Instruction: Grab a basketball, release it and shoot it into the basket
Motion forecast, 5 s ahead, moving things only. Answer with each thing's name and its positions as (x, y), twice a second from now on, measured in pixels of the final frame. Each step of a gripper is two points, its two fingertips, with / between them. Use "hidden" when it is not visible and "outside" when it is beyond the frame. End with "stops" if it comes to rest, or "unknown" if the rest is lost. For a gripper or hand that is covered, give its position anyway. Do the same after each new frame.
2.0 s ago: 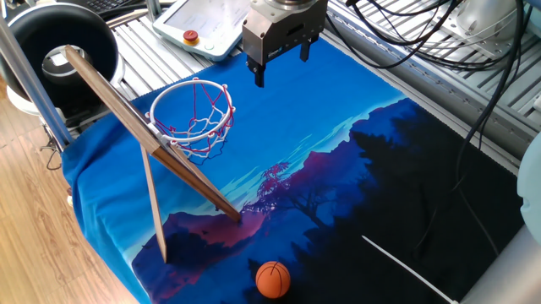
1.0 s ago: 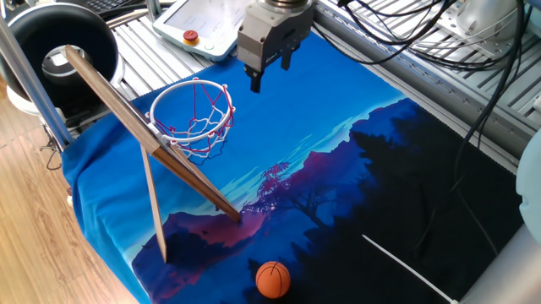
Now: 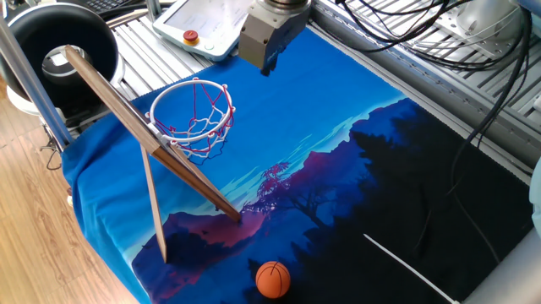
robot gripper: (265, 75)/(272, 67) (288, 81)/(295, 70) (316, 103)/(326, 84) (321, 143)/(334, 120) (309, 177)/(325, 152) (299, 199)/(316, 173) (297, 212)/(315, 186) (296, 221)/(313, 195) (274, 237)/(293, 211) (253, 269)/(273, 241) (258, 277)/(273, 246)

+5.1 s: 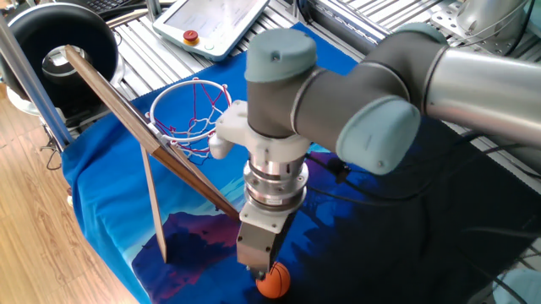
small orange basketball: (273, 279) (273, 279) (273, 279) (273, 279) (273, 280) (273, 280) (272, 277) (270, 274) (270, 266) (274, 229) (272, 187)
robot gripper: (260, 279)/(273, 247) (259, 287)/(272, 255) (263, 297)/(276, 264) (265, 301)/(280, 268) (264, 300)/(279, 268) (266, 295)/(278, 269) (264, 292)/(277, 266) (263, 290)/(276, 263) (263, 281)/(276, 255) (268, 244)/(280, 217) (265, 202)/(278, 175)

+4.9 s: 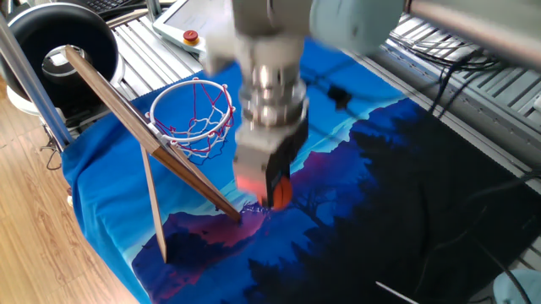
small orange basketball: (275, 193) (263, 163) (262, 154) (264, 141) (268, 131) (259, 110) (231, 90) (202, 82) (191, 81) (179, 81) (180, 79)
robot gripper: (267, 208)/(280, 181) (255, 178)/(270, 150) (255, 170)/(270, 141) (257, 158)/(272, 129) (261, 149)/(276, 118) (253, 128)/(268, 96) (224, 107)/(239, 76) (195, 99)/(211, 68) (183, 99)/(200, 68) (171, 98)/(188, 68) (172, 96)/(188, 65)

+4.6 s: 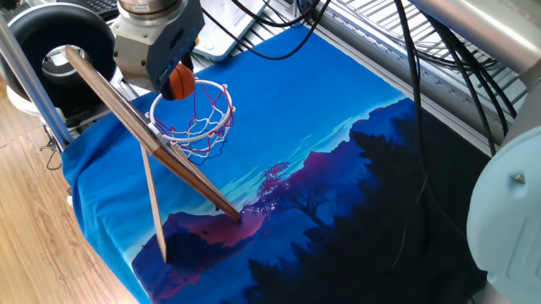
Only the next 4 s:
small orange basketball: (177, 81) (180, 78) (184, 75) (180, 111) (262, 137) (316, 95) (373, 81) (400, 75) (406, 79)
robot gripper: (168, 98)/(186, 68) (173, 95)/(189, 64) (178, 92)/(192, 61) (152, 116)/(169, 81) (150, 115)/(162, 84) (182, 101)/(188, 72) (217, 73)/(220, 48) (238, 70)/(240, 45) (257, 88)/(260, 62)

